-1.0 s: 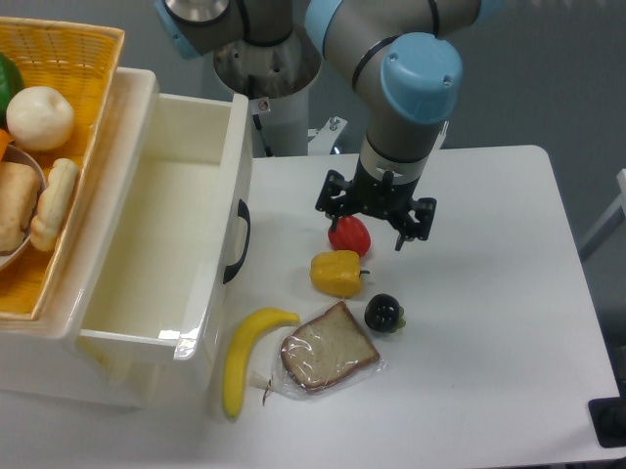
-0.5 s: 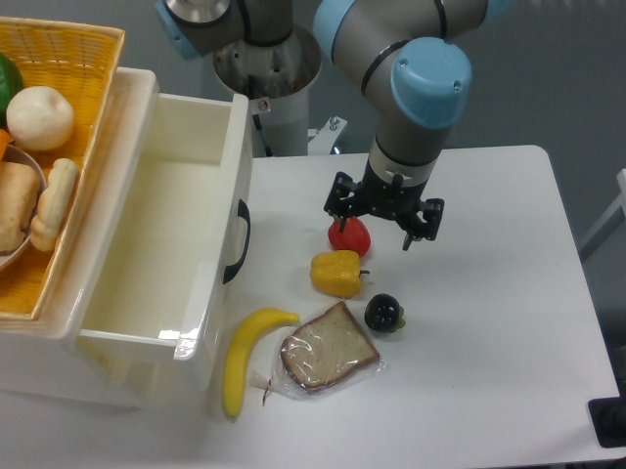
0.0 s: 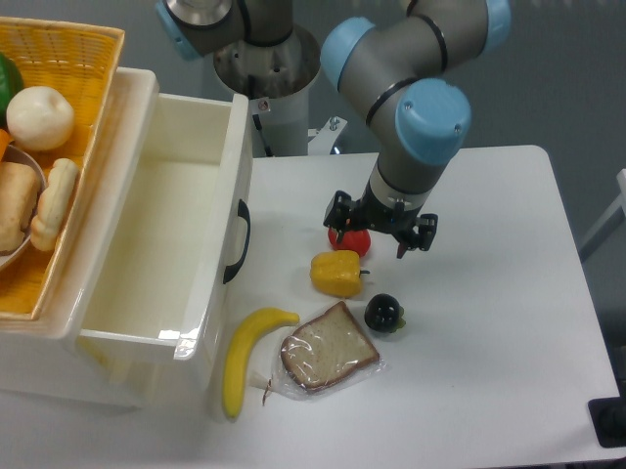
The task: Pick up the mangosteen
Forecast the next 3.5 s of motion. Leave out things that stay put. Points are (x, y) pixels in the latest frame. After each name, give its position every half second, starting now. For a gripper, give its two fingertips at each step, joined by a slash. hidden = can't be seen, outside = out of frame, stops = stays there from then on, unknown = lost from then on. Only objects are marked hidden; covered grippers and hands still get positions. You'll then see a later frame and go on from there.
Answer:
gripper: (396, 251)/(341, 236) (394, 274)/(340, 266) (414, 308)/(360, 298) (413, 318)/(363, 300) (409, 322)/(361, 304) (407, 322)/(360, 303) (397, 319)/(374, 310) (400, 313)/(388, 308)

